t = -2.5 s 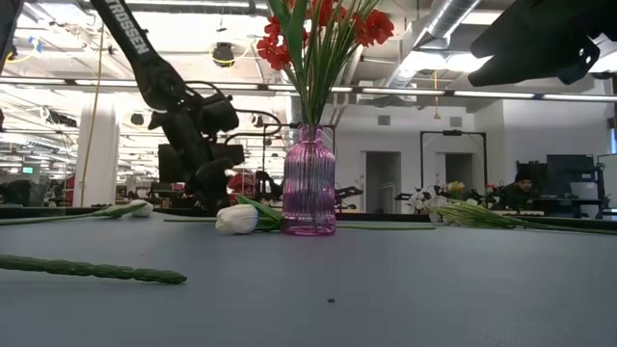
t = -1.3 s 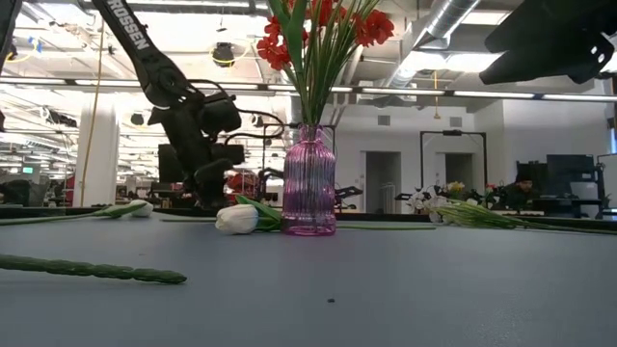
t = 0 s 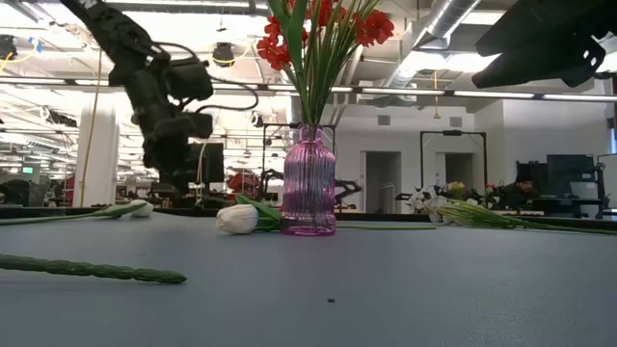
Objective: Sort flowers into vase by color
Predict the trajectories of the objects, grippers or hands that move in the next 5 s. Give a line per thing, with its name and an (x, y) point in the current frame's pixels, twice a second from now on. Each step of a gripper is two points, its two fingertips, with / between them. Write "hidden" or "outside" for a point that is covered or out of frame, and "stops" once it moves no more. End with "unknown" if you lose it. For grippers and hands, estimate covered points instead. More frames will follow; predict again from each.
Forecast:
red tulip: (210, 202) (202, 216) (202, 216) (202, 216) (202, 216) (229, 184) (231, 189) (224, 205) (218, 218) (221, 216) (222, 185)
robot's left gripper: (185, 194)/(185, 194) (179, 208)/(180, 207) (180, 208)/(182, 208) (169, 221)/(172, 222) (158, 230)/(159, 230) (200, 176)/(200, 176) (203, 97)/(203, 97) (200, 187)/(204, 184) (208, 226)/(217, 222) (202, 235)/(205, 235) (212, 187)/(212, 187)
robot's right gripper: (480, 51)/(476, 84) (480, 51)/(476, 84) (471, 55)/(469, 86) (470, 54)/(468, 85) (469, 50)/(467, 82) (478, 29)/(473, 70) (464, 34)/(463, 72) (441, 56)/(444, 88) (448, 55)/(449, 88) (449, 54)/(450, 87) (483, 32)/(474, 75)

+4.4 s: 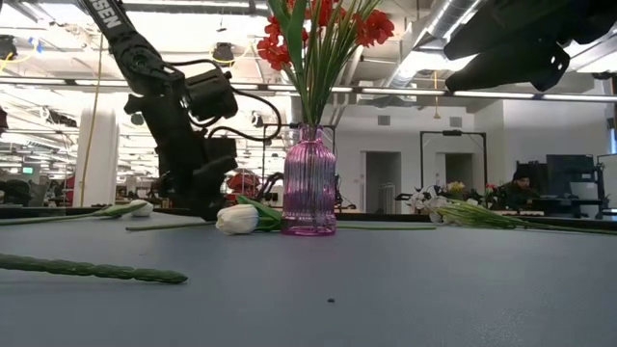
red tulip: (221, 218) (220, 207) (210, 94) (164, 17) (139, 19) (164, 37) (195, 36) (222, 37) (241, 36) (355, 39) (492, 43)
robot's left gripper: (202, 234)/(208, 235) (207, 207)/(207, 207) (224, 88)/(224, 88) outside outside outside outside outside outside outside outside
robot's right gripper: (448, 55)/(449, 88) (476, 38)/(469, 78) (477, 33)/(470, 75) outside/(452, 25) outside outside outside outside outside outside outside

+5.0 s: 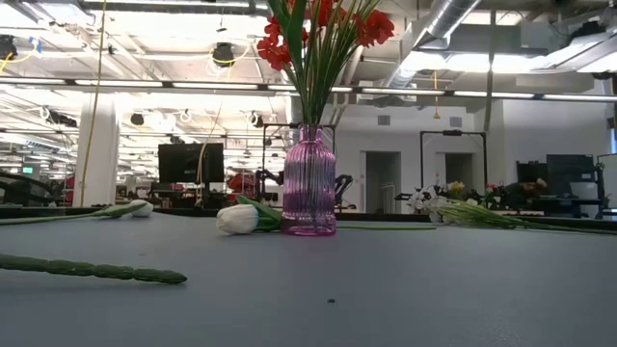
red tulip: (492, 43) (448, 40) (411, 48) (377, 39) (368, 34) (366, 34) (360, 33) (357, 31) (352, 30) (345, 33) (338, 44)
robot's left gripper: outside outside (254, 90)/(249, 81) (256, 117)/(253, 109) (273, 139)/(271, 131) (277, 137)/(276, 129) stops
robot's right gripper: outside (453, 57)/(453, 58) (390, 62)/(390, 63) (367, 45)/(367, 46) (358, 38)/(358, 39) (356, 36)/(356, 37) (350, 35)/(350, 36) (350, 30)/(350, 31) (348, 24)/(348, 25) (339, 37)/(339, 38) (335, 59)/(335, 60)

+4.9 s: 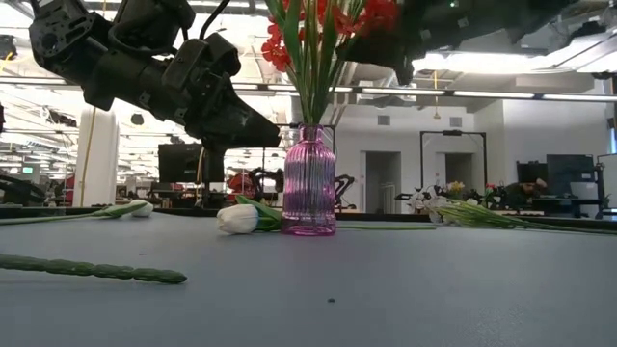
red tulip: (337, 40) (341, 57) (341, 64) (343, 74) (343, 88) (350, 91) stops
pink glass vase: (309, 183) (323, 183) (325, 183) (328, 183) stops
red flower bunch: (320, 80) (331, 77) stops
robot's left gripper: (278, 140)/(277, 133) (277, 142)/(276, 134) (277, 142)/(276, 135) (276, 143)/(275, 135) (276, 144)/(274, 136) (275, 145)/(274, 137) (271, 152)/(269, 145) (262, 171)/(262, 165) (263, 171)/(265, 164) (263, 169)/(264, 164) (264, 173)/(263, 169)
robot's right gripper: (338, 53)/(338, 54) (330, 69)/(330, 70) (335, 84)/(335, 85) (330, 103)/(330, 104) (330, 112)/(332, 116) (359, 94)/(361, 105) (430, 112)/(427, 126) (530, 166)/(518, 173) (485, 173)/(484, 177) (483, 185)/(498, 186) (493, 214)/(509, 212)

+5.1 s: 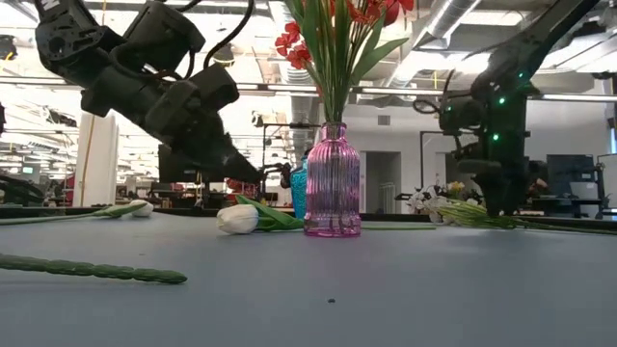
white flower bunch: (487, 215) (471, 182) (454, 149) (422, 108) (366, 56) (350, 67) (334, 78) (327, 92) (325, 104) (326, 116) (329, 129)
robot's left gripper: (259, 179)/(256, 175) (255, 183)/(252, 178) (273, 139)/(271, 131) (271, 70)/(271, 63) (268, 92)/(268, 85) (246, 115)/(245, 111) (242, 123)/(240, 120) (241, 128)/(239, 124) stops
robot's right gripper: (490, 218)/(506, 216) (491, 237)/(501, 235) (488, 199)/(489, 199) (411, 97)/(412, 98) (366, 55)/(366, 56) (336, 69)/(337, 70) (323, 70)/(323, 70) (322, 86)/(323, 87) (319, 99)/(320, 101) (314, 113)/(320, 120) (335, 121)/(344, 130)

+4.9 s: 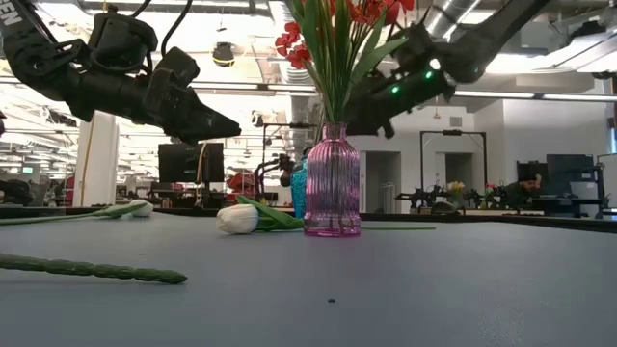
white flower bunch: (328, 127) (333, 137) stops
white tulip: (87, 214) (87, 214) (87, 214) (87, 214) (87, 214) (88, 215) (119, 190) (194, 122) (251, 34) (267, 47) (282, 60)
robot's left gripper: (240, 131)/(238, 128) (236, 143)/(235, 138) (207, 178)/(207, 172) (127, 168)/(134, 168) (76, 205)/(85, 208) (83, 216)/(93, 219) (106, 217)/(106, 217) (207, 118)/(207, 118) (255, 27)/(255, 27) (266, 44)/(266, 44) (286, 64)/(286, 64)
robot's right gripper: (327, 124)/(336, 133) (384, 121)/(391, 132) (438, 106)/(437, 122) (458, 80)/(444, 99) (473, 41)/(449, 67) (465, 33)/(443, 61) (462, 33)/(441, 60) (459, 30)/(439, 58) (439, 23)/(426, 50) (449, 75)/(439, 93) (434, 70)/(428, 89)

